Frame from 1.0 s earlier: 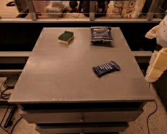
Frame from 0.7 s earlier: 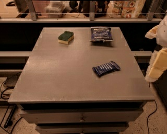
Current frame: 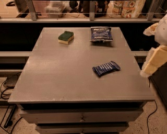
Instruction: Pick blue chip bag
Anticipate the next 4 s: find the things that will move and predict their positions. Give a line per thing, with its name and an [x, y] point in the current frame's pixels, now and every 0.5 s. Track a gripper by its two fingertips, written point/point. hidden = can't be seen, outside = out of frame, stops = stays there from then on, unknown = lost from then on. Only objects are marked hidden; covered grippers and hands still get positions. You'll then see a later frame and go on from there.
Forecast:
blue chip bag: [101, 34] [101, 34] [101, 34] [101, 34] [101, 34] [101, 33] [100, 33] [101, 30] [101, 23]
robot gripper: [144, 75]/[143, 69] [131, 58]/[132, 53] [123, 51]/[124, 46] [109, 47]/[110, 41] [104, 43]/[105, 38] [103, 41]/[104, 36] [103, 39]/[104, 34] [104, 31]/[105, 29] [104, 20]/[105, 18]

